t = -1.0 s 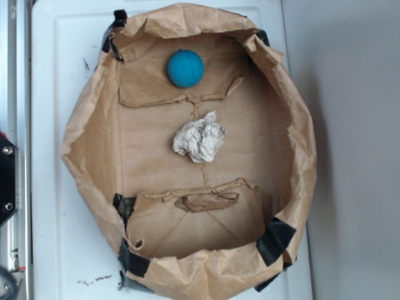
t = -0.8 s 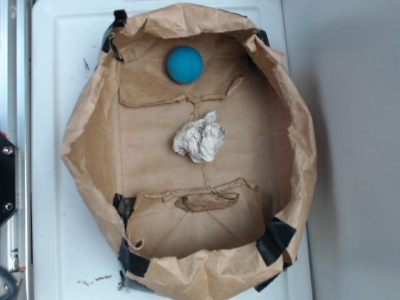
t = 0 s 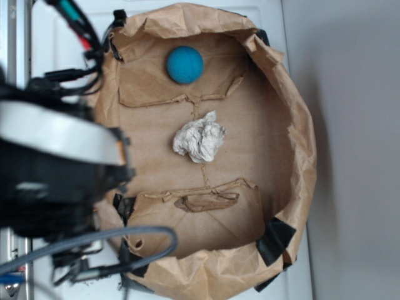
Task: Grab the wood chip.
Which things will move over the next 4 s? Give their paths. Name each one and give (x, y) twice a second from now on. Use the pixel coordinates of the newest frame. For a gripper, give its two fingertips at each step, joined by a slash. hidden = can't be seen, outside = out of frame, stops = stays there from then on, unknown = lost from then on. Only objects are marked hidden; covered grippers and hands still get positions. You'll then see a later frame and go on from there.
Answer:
brown wood chip: (207, 202) (207, 202) (207, 202) (207, 202) (207, 202) hidden (207, 202) hidden (188, 192)
black robot gripper: (78, 141)/(78, 219) (133, 117)/(133, 195) (155, 112)/(155, 191) (199, 119)/(199, 189) (190, 136)/(195, 200) (204, 161)/(209, 222) (217, 161)/(220, 224) (191, 171)/(191, 226) (155, 175)/(154, 225)

